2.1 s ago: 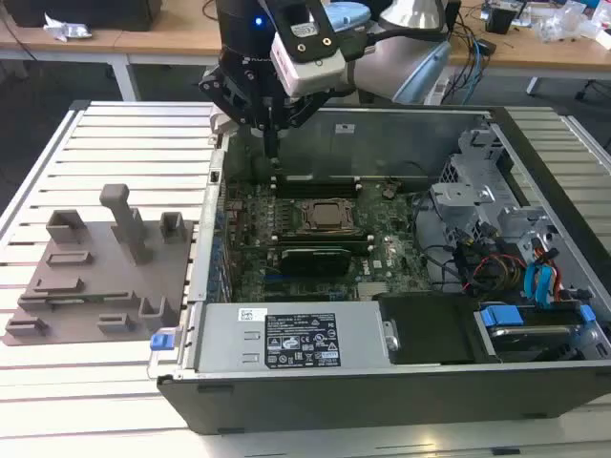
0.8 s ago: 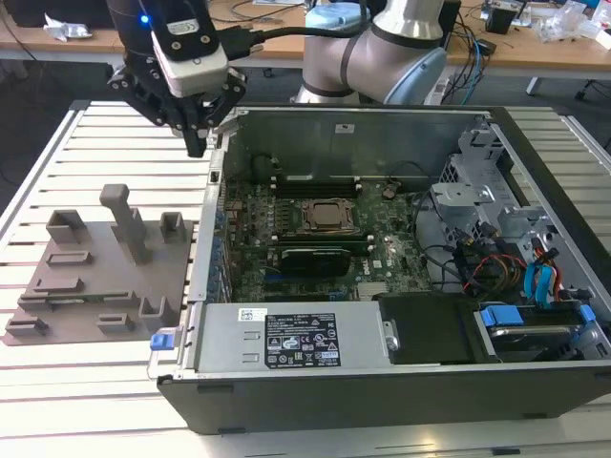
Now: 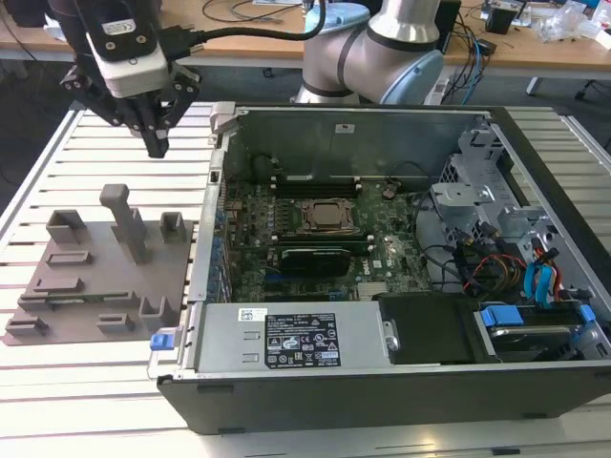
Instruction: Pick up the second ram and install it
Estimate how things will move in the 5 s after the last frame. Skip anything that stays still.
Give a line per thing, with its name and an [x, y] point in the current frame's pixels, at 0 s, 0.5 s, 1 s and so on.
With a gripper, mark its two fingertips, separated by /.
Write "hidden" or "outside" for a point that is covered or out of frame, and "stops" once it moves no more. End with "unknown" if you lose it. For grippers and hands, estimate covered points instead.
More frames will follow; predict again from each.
gripper: [159, 153]/[159, 153] [137, 153]/[137, 153] [110, 153]/[110, 153] [91, 154]/[91, 154] [62, 162]/[62, 162] [34, 165]/[34, 165] [14, 168]/[14, 168] outside outside [13, 183]/[13, 183] [24, 192]/[24, 192]

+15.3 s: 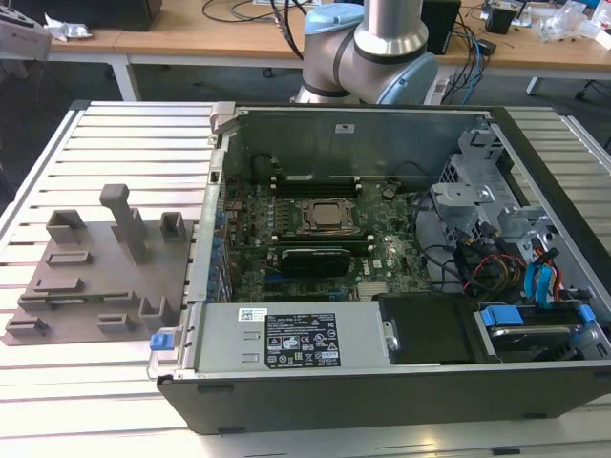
gripper: [10, 197]/[10, 197] [11, 198]/[11, 198] [16, 195]/[16, 195] [20, 197]/[19, 197] [22, 197]/[22, 197] [22, 197]/[22, 197] [22, 197]/[21, 198] [26, 193]/[18, 202] [30, 199]/[22, 208] [35, 211]/[27, 221] [38, 216]/[30, 226]

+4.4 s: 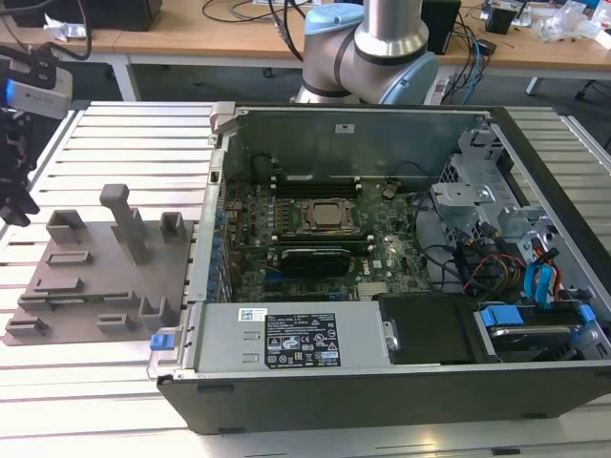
gripper: [33, 210]/[26, 219] [37, 215]/[30, 225] [39, 219]/[32, 228] [41, 222]/[34, 232] [45, 227]/[38, 237] [47, 230]/[40, 239] [49, 233]/[42, 243] [52, 237]/[45, 246] [55, 242]/[48, 251] [58, 247]/[51, 256] [62, 257]/[56, 266]

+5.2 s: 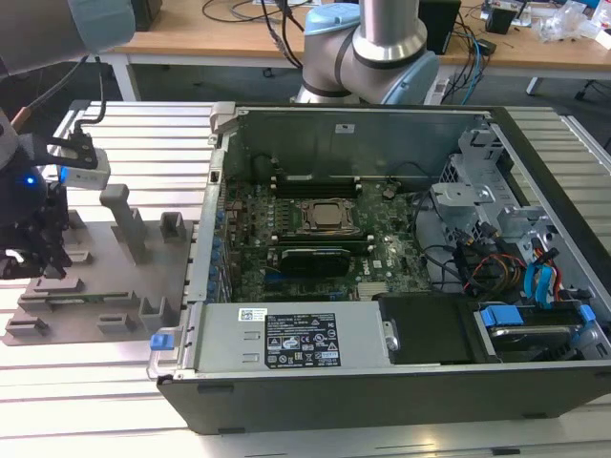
green RAM stick: [76, 299] [76, 299] [76, 299] [76, 299] [76, 299] [76, 299] [76, 300] [74, 297] [67, 287] [60, 278] [55, 272]
gripper: [65, 261]/[59, 270] [75, 269]/[71, 278] [81, 282]/[77, 291] [82, 287]/[78, 296] [82, 295]/[78, 304] [81, 298]/[79, 301] [80, 298]/[79, 300] [80, 298]/[79, 300] [72, 287]/[71, 289] [64, 276]/[63, 278] [58, 268]/[57, 270]

